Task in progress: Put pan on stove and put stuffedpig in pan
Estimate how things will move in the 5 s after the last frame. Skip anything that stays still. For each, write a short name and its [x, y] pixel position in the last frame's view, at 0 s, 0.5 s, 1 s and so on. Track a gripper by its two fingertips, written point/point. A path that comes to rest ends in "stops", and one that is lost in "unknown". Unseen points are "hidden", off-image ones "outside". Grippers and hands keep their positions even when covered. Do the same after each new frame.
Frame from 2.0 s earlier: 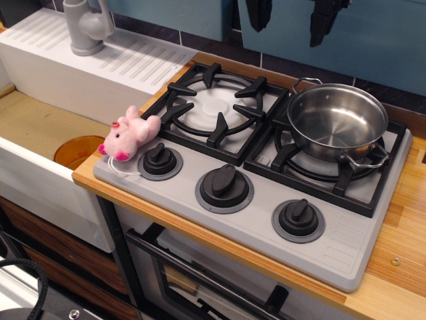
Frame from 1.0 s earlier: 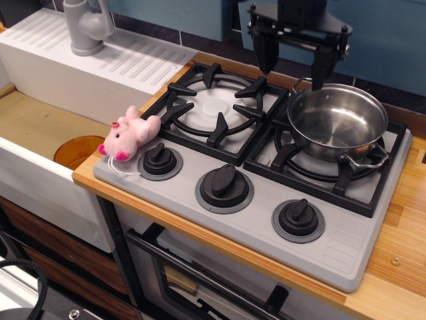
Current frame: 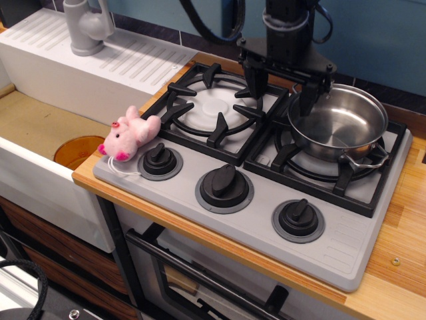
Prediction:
steel pan: [337, 123] [337, 123] [337, 122] [331, 120] [323, 78] [285, 42] [240, 30] [229, 54] [212, 81] [214, 88] [214, 88]
black robot gripper: [257, 99]/[304, 115] [263, 108]/[303, 123] [283, 112]/[297, 117] [280, 108]/[292, 112] [268, 59]/[283, 64] [235, 24]/[248, 29] [192, 16]/[203, 22] [184, 42]/[196, 49] [171, 67]/[182, 74] [171, 54]/[196, 66] [171, 34]/[208, 53]

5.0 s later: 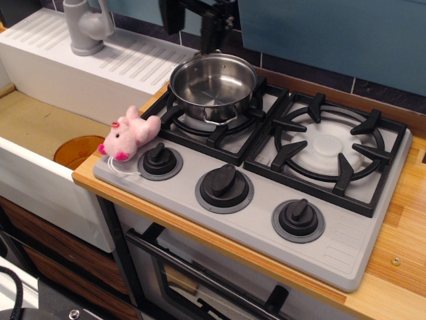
pink stuffed pig: [130, 135] [130, 135] [130, 135] [130, 135] [130, 135] [130, 135] [133, 137] [130, 128] [125, 106] [126, 54] [152, 31]
black robot gripper: [171, 34]/[208, 53] [165, 34]/[202, 53] [139, 39]/[175, 59] [87, 58]/[124, 78] [81, 107]/[118, 127] [84, 126]/[122, 148] [94, 133]/[131, 157] [104, 130]/[130, 146] [100, 103]/[126, 119] [101, 49]/[128, 67] [128, 23]/[156, 41]

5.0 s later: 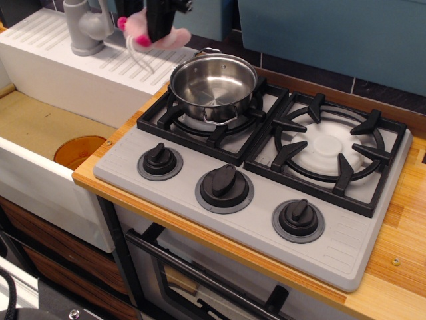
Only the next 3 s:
pink stuffed pig: [152, 31] [175, 60] [190, 82] stops
black robot gripper: [128, 23]/[156, 41] [148, 33]/[184, 52] [157, 42]/[200, 61] [161, 41]/[206, 60] [166, 40]/[212, 60] [178, 39]/[225, 59] [190, 39]/[238, 59]

